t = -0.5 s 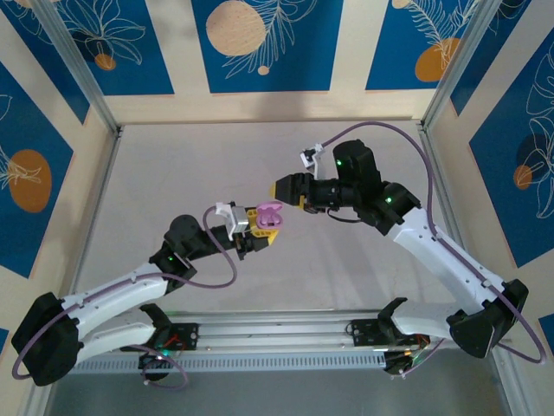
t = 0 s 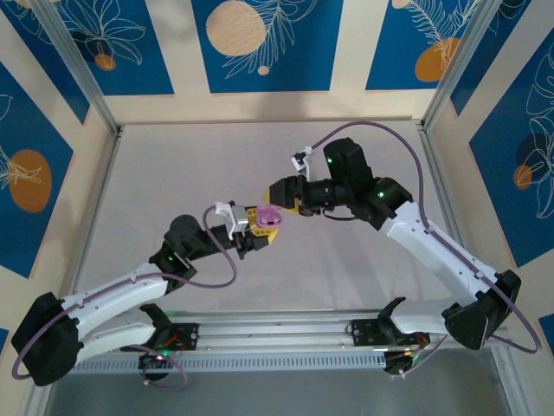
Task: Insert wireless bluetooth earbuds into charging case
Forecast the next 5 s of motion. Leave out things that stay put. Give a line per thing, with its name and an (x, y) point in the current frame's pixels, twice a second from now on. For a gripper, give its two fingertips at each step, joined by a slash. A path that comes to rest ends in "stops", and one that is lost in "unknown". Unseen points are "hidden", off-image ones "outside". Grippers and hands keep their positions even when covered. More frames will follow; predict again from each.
purple earbud charging case: (269, 217) (268, 216) (267, 215) (271, 211) (288, 211) (285, 224) (285, 229) stops
robot's left gripper: (272, 214)/(277, 225) (271, 212)/(276, 223) (270, 210)/(275, 220) (269, 208)/(277, 224) (254, 200)/(267, 218) (237, 197)/(257, 214) (234, 197)/(256, 215) (224, 193)/(253, 210) (164, 195)/(197, 195) (165, 202)/(196, 204) (157, 198)/(187, 197)
robot's right gripper: (268, 189)/(280, 194) (270, 200)/(282, 205) (265, 204)/(269, 209) (275, 198)/(278, 202) (296, 201)/(299, 205) (292, 221)/(296, 225) (287, 219)/(294, 225) (315, 209)/(330, 215) (364, 206)/(387, 209) (355, 194)/(377, 192) (359, 191)/(388, 193)

